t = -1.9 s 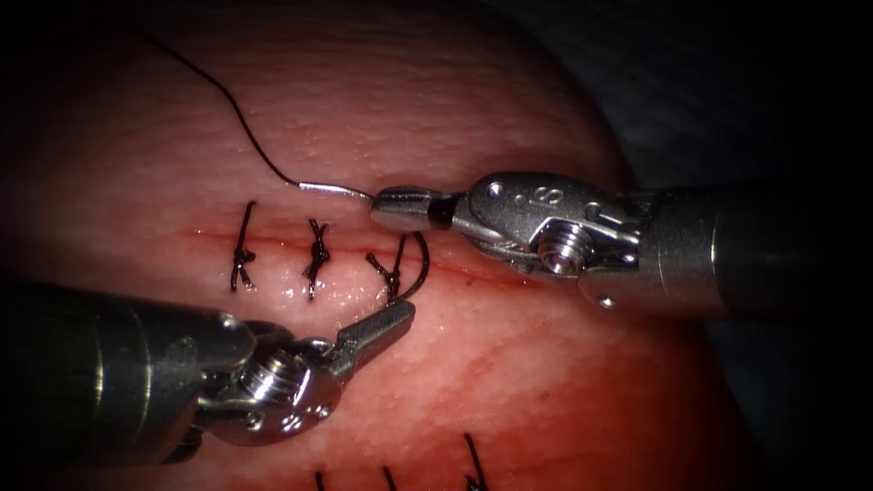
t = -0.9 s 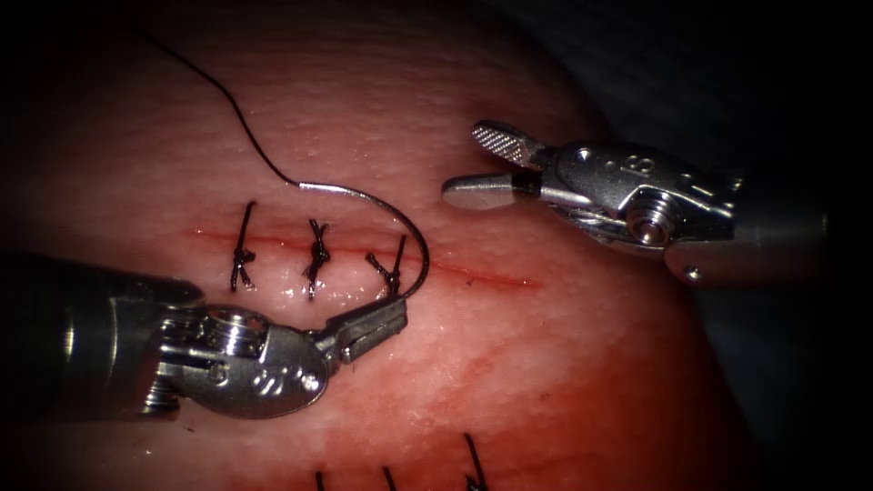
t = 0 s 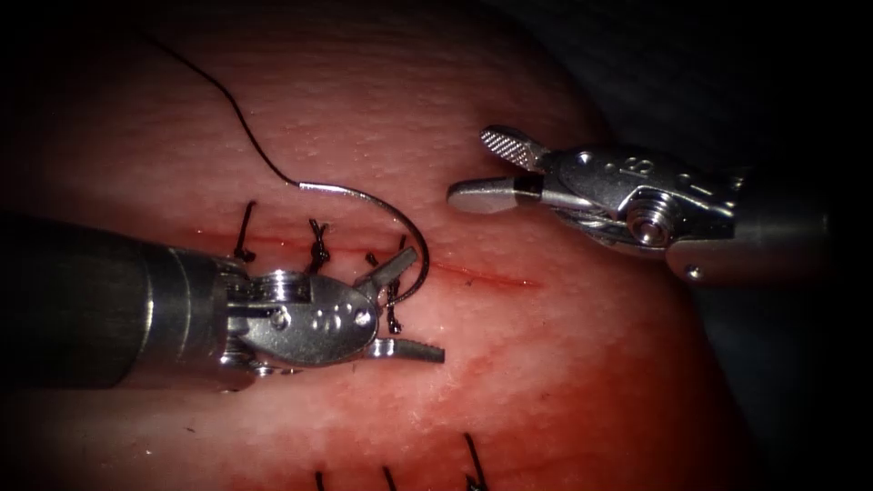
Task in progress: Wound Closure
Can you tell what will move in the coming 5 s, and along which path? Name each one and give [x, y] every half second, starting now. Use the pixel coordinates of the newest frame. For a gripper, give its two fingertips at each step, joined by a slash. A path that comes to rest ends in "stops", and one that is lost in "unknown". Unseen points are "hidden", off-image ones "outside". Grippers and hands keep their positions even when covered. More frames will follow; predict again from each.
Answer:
curved suture needle: [386, 228] [386, 228] [412, 219] [434, 224] [451, 248] [461, 242] [469, 233] [478, 230] [488, 225] [498, 221] [512, 218]
black suture thread: [229, 102] [229, 102] [241, 100] [254, 95] [267, 86] [276, 73] [282, 64] [287, 62] [295, 60] [302, 57] [319, 57]
left gripper: [412, 254]/[445, 355] [405, 236]/[439, 316] [417, 263]/[436, 307] [426, 295]/[433, 318] [429, 333]/[433, 359] [434, 330]/[436, 356] [440, 323]/[442, 350] [430, 317]/[435, 355] [397, 299]/[408, 358] [365, 280]/[382, 361] [338, 256]/[357, 332]
right gripper: [447, 195]/[483, 135] [445, 200]/[479, 139] [445, 203]/[480, 141] [446, 206]/[484, 144] [448, 208]/[490, 150] [445, 216]/[488, 159] [441, 218]/[484, 163] [441, 206]/[479, 157] [446, 187]/[473, 149] [451, 168]/[467, 140] [463, 151]/[471, 128]

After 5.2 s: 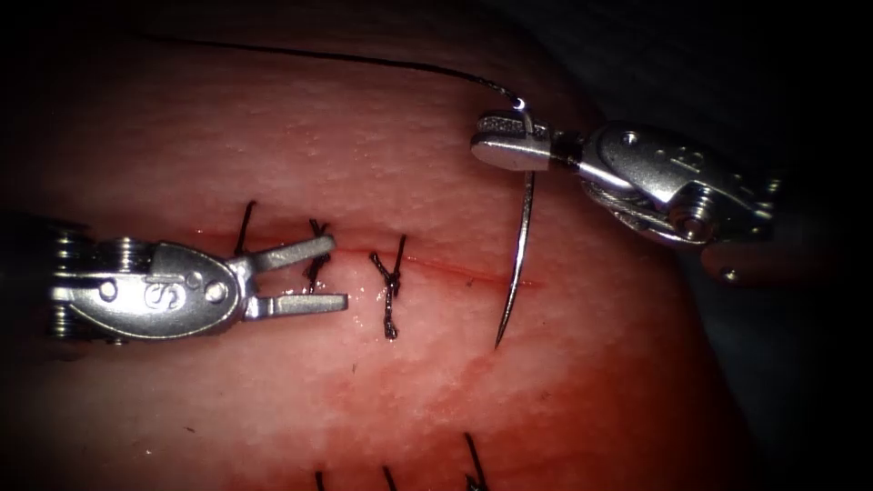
curved suture needle: [520, 218] [521, 233] [528, 255] [532, 254] [542, 229] [530, 186] [504, 164] [490, 157] [479, 167] [469, 179] [462, 188]
black suture thread: [331, 57] [341, 63] [338, 85] [341, 83] [324, 85] [301, 93] [291, 114] [274, 149] [256, 175] [243, 192] [235, 206]
left gripper: [331, 244]/[348, 301] [405, 269]/[405, 285] [462, 248]/[462, 263] [467, 235]/[466, 248] [468, 263]/[466, 277] [463, 295]/[461, 307] [465, 313]/[464, 326] [464, 325]/[464, 338] [463, 332]/[463, 346] [461, 336]/[461, 350] [458, 340]/[458, 353]
right gripper: [472, 146]/[479, 121] [475, 154]/[482, 127] [479, 177]/[486, 149] [483, 176]/[489, 146] [492, 151]/[499, 124] [482, 113]/[489, 85] [459, 103]/[464, 72] [448, 110]/[451, 81] [436, 124]/[440, 96] [427, 137]/[431, 111] [420, 147]/[424, 123]

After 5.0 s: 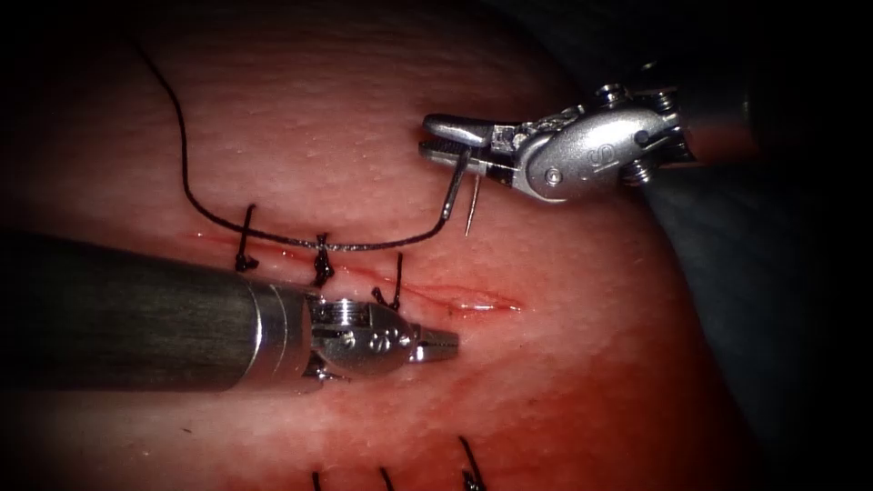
curved suture needle: [462, 188] [456, 220] [441, 241] [434, 271] [427, 301] [438, 304] [439, 303] [457, 295] [466, 278] [472, 256] [478, 243]
black suture thread: [235, 206] [224, 233] [220, 233] [224, 233] [229, 232] [232, 235] [232, 235] [235, 237] [237, 232] [239, 224] [242, 218]
left gripper: [458, 340]/[458, 353] [453, 342]/[453, 356] [446, 345]/[446, 359] [444, 347]/[444, 361] [442, 349]/[442, 363] [443, 348]/[443, 361] [443, 346]/[443, 360] [445, 345]/[445, 359] [446, 337]/[446, 351] stops
right gripper: [420, 147]/[424, 123] [416, 179]/[419, 155] [401, 203]/[405, 180] [398, 239]/[404, 216] [394, 274]/[404, 252] [404, 276]/[412, 254] [406, 276]/[415, 252] [420, 263]/[428, 243] [428, 241]/[437, 218] [431, 220]/[438, 196] [434, 208]/[441, 182]

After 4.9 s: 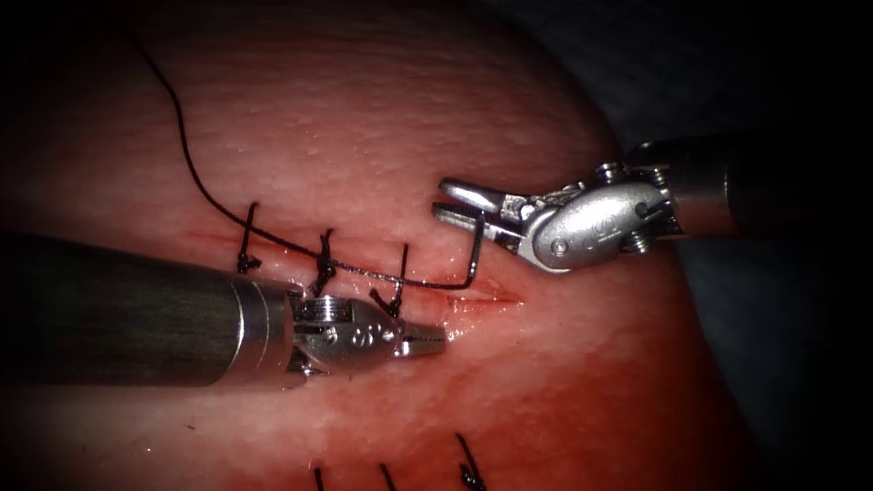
curved suture needle: [477, 245] [482, 233] [488, 210] [480, 187] [471, 177] [459, 185] [448, 206] [447, 232] [440, 261] [441, 265] [448, 258]
black suture thread: [241, 220] [246, 213] [254, 196] [256, 169] [252, 141] [247, 117] [247, 103] [252, 100] [254, 106] [249, 119] [245, 129]
right gripper: [434, 210]/[441, 184] [436, 199]/[444, 173] [441, 181]/[447, 155] [435, 157]/[442, 132] [426, 137]/[434, 113] [413, 133]/[422, 111] [400, 152]/[408, 133] [401, 184]/[408, 168] [396, 215]/[403, 200] [389, 215]/[397, 187] [391, 199]/[403, 152]

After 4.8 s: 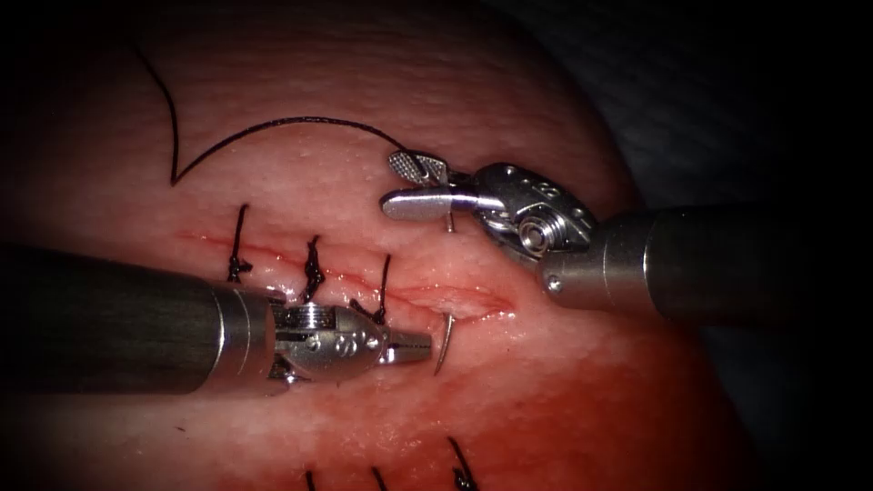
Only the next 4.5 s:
curved suture needle: [445, 259] [453, 255] [454, 256] [451, 275] [448, 308] [448, 316] [447, 314] [446, 313] [449, 303] [453, 292]
black suture thread: [239, 131] [255, 125] [261, 109] [270, 108] [280, 124] [282, 128] [281, 127] stops
right gripper: [382, 205]/[391, 158] [404, 191]/[420, 142] [416, 178]/[428, 150] [417, 193]/[426, 179] [409, 233]/[416, 223] [407, 243]/[414, 233] [406, 242]/[413, 232] [405, 240]/[412, 231] [412, 238]/[424, 214] [427, 232]/[442, 197]

